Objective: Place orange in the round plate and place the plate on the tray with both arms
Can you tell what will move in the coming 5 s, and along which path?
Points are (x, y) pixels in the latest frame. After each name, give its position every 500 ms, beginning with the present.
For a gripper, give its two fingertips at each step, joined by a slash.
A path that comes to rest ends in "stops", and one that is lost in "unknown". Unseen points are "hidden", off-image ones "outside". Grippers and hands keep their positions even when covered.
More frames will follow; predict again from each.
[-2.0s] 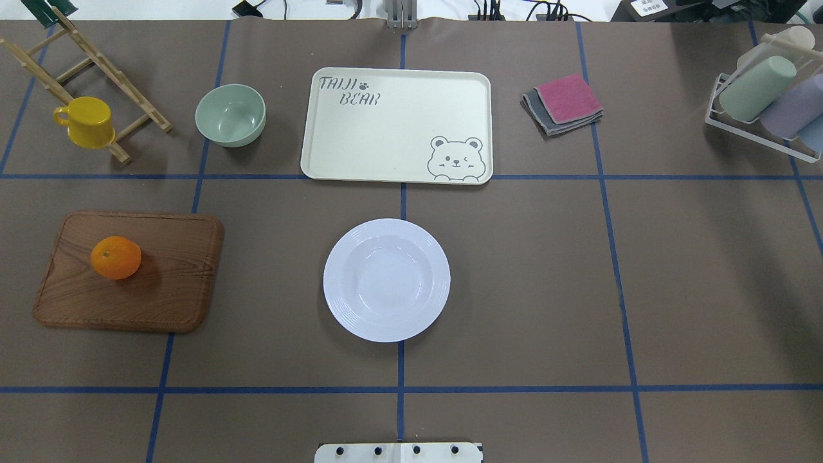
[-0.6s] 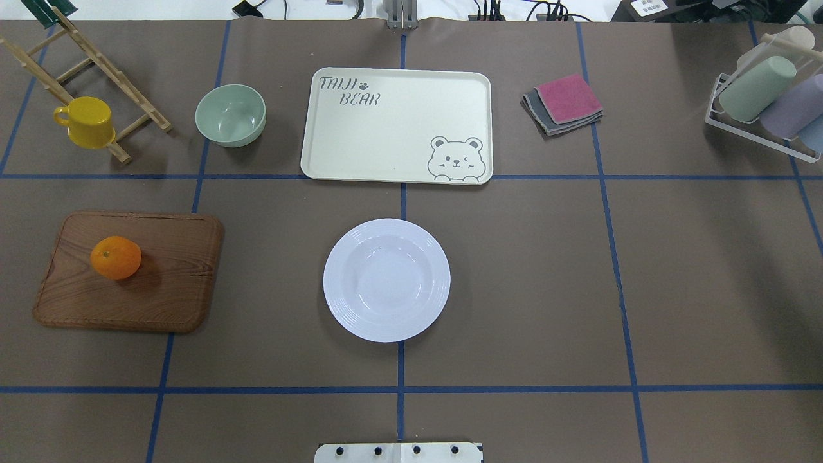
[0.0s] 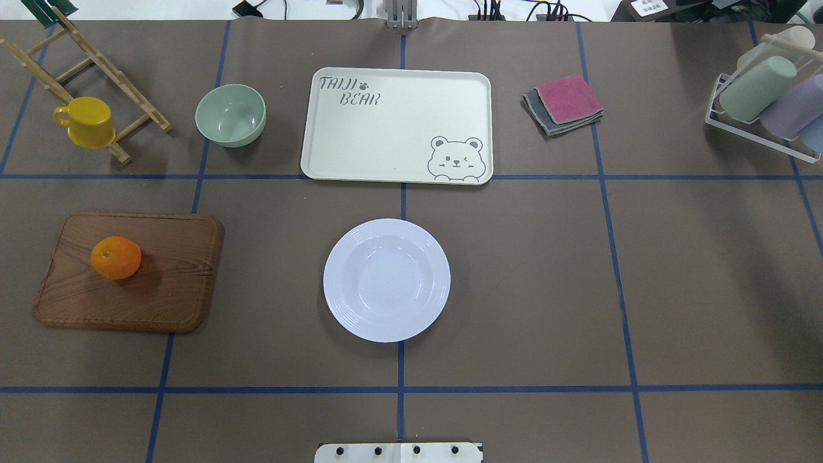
orange: (116, 257) (116, 257) (116, 257) (116, 257) (116, 257) (149, 249) (199, 240) (334, 248) (362, 266) (384, 284) (385, 277)
robot's left gripper: outside outside/(6, 200) (50, 209)/(92, 227) (85, 229)/(128, 249) (94, 244)/(135, 264) (100, 251)/(135, 268) (167, 239)/(200, 248) (314, 245)/(353, 246) (366, 276)/(405, 278) (365, 281)/(403, 284) (366, 274)/(404, 277)
robot's right gripper: outside outside outside outside outside (817, 187)/outside (807, 182)/outside (773, 169)/(802, 148) (738, 167)/(768, 147) (725, 172)/(754, 152) (719, 177)/(748, 157)

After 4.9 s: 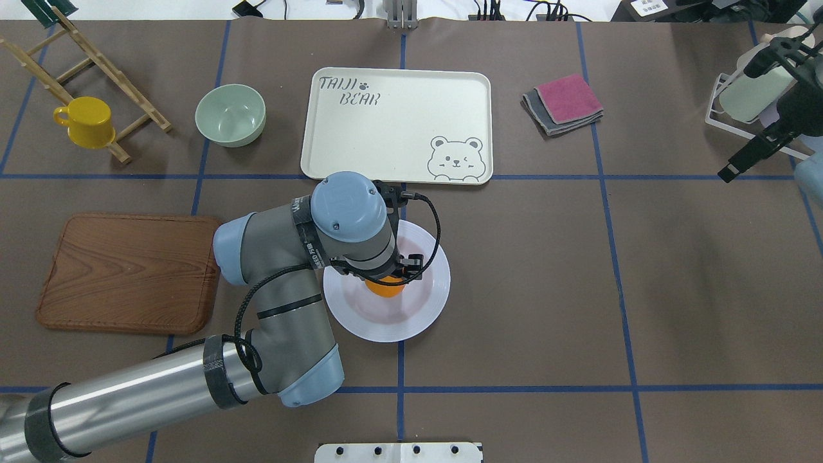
robot's left gripper: (366, 275)/(404, 278) (363, 271)/(405, 274) (354, 243)/(402, 245) (305, 199)/(353, 202) (269, 168)/(318, 171) (235, 151)/(285, 155) (229, 145)/(279, 149) stops
robot's right gripper: (720, 176)/(749, 156) (711, 181)/(740, 162) (658, 176)/(696, 168) (563, 195)/(602, 205) (508, 225)/(536, 249) (458, 272)/(481, 296) (432, 261)/(451, 288) (424, 254)/(441, 281) (438, 254)/(454, 280) (441, 266)/(458, 290) (428, 267)/(443, 289)

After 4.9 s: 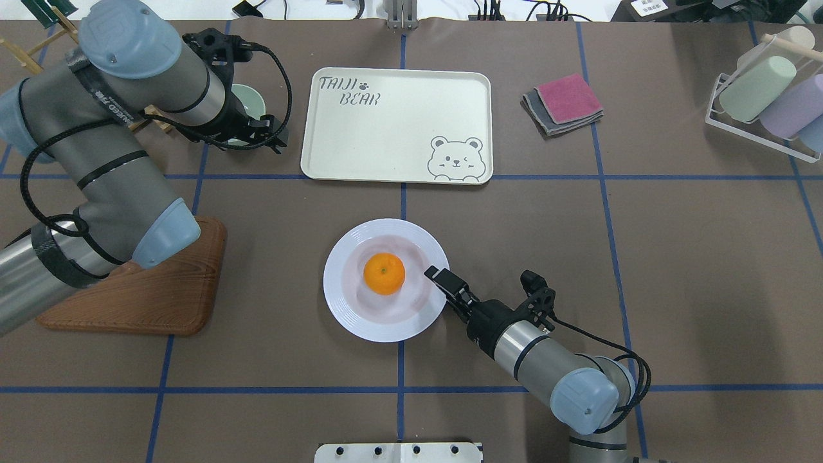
orange: (385, 274) (379, 264) (373, 236) (388, 144) (392, 119) (393, 105) stops
white round plate: (387, 280) (383, 275) (380, 253) (392, 159) (394, 131) (395, 115) (396, 120) stops
robot's left gripper: (228, 145)/(278, 148) (228, 145)/(278, 148) (229, 143)/(279, 147) (218, 137)/(270, 141) (198, 146)/(250, 149) (197, 147)/(249, 150) (198, 147)/(250, 150) (158, 138)/(209, 152) (81, 130)/(126, 160) outside/(20, 156) outside
robot's right gripper: (428, 267)/(444, 289) (431, 272)/(435, 277) (430, 258)/(430, 259) (441, 177)/(441, 179) (438, 129)/(439, 131) (429, 122)/(430, 125) (451, 125)/(457, 159) (476, 169)/(502, 194) (577, 142)/(613, 145) (715, 140)/(751, 122) outside

